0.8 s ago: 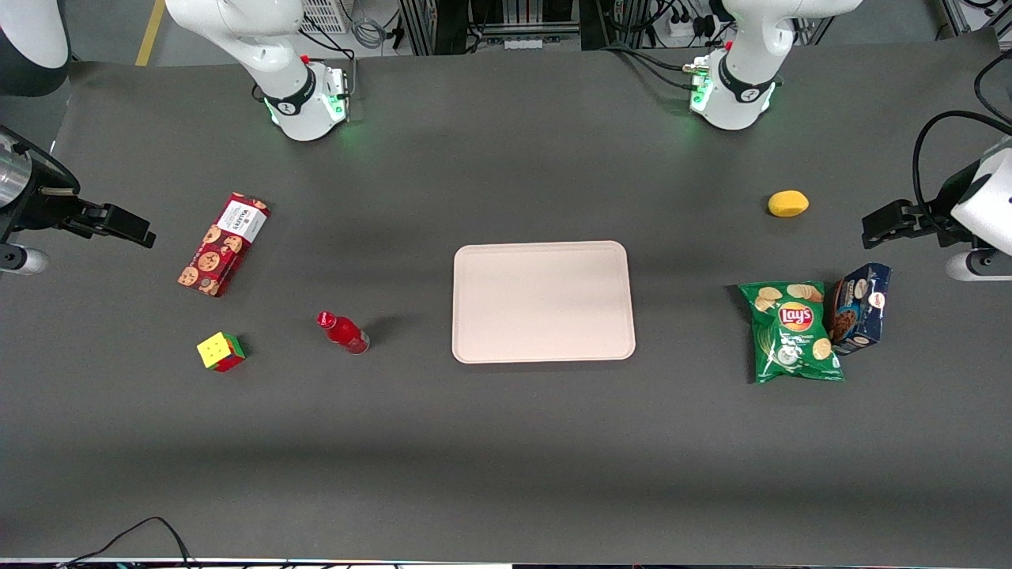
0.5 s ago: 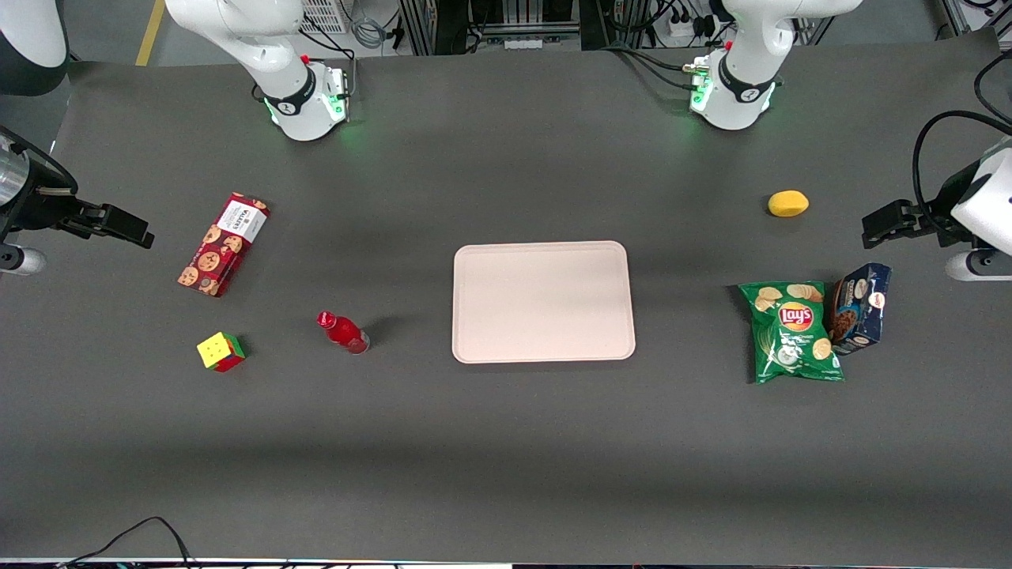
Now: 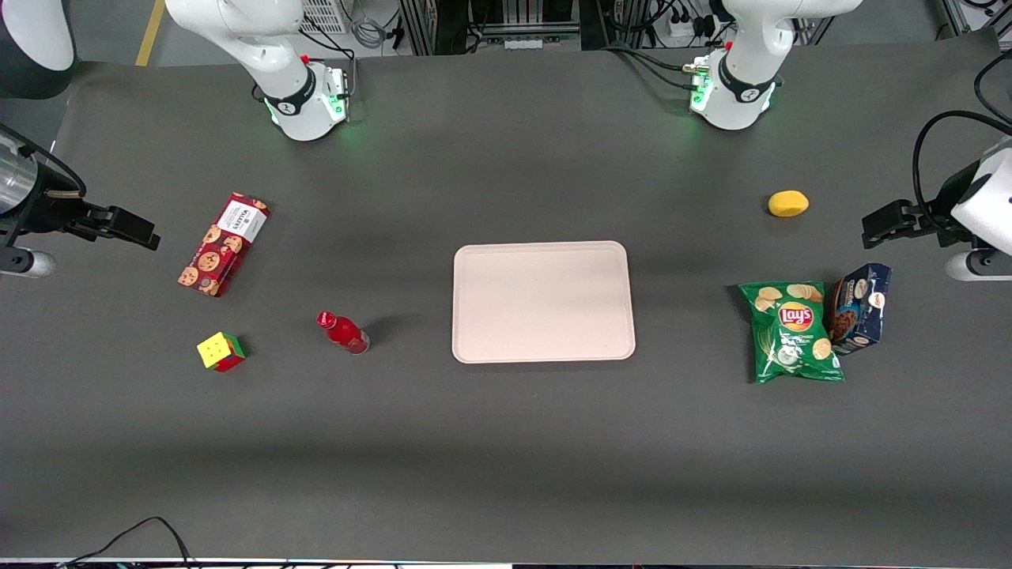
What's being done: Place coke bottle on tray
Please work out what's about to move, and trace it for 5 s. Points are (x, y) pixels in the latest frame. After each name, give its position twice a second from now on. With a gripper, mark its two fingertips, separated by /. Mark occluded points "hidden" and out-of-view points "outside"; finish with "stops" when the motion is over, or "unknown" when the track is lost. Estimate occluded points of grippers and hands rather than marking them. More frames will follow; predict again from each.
red coke bottle: (343, 332) (343, 332) (343, 332) (343, 332) (343, 332) (343, 332) (343, 332) (342, 332) (335, 329) (328, 327) (376, 297)
gripper: (102, 237)/(158, 245) (178, 233)/(238, 229) (220, 248)/(279, 240) (275, 316)/(325, 309) (299, 337)/(346, 331) (308, 332)/(353, 326) (309, 328)/(353, 322) (322, 330)/(345, 326) (326, 330)/(342, 327) (304, 321)/(322, 316) (274, 281)/(295, 275)

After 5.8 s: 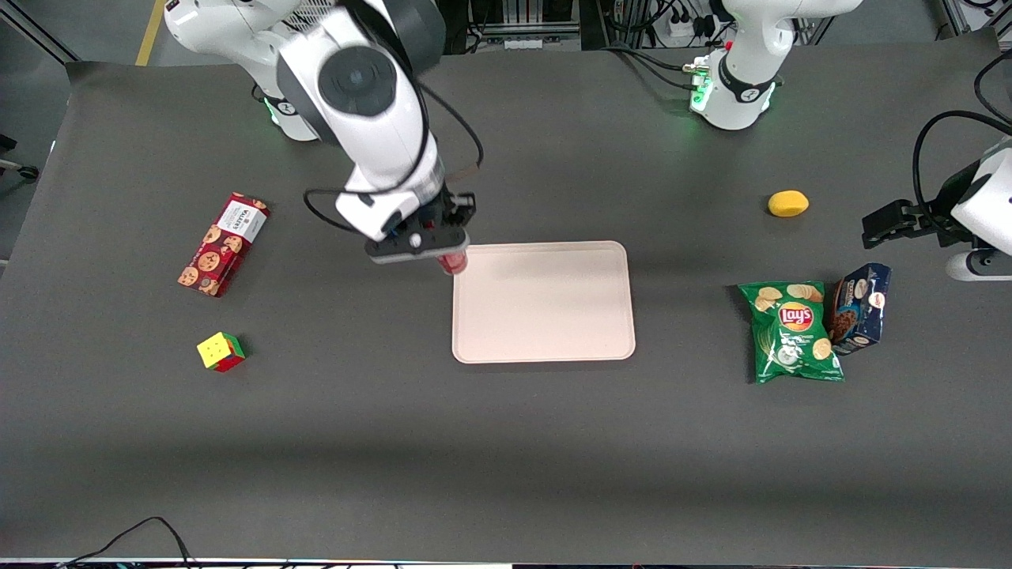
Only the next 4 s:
red coke bottle: (451, 251) (459, 283) (466, 293) stops
gripper: (431, 236)/(451, 234) (455, 291)/(473, 289) (460, 290)/(477, 288) (463, 290)/(480, 288) (458, 291)/(486, 288) (449, 291)/(495, 286) (424, 289)/(476, 280) (327, 257)/(382, 247) (181, 269)/(234, 275)

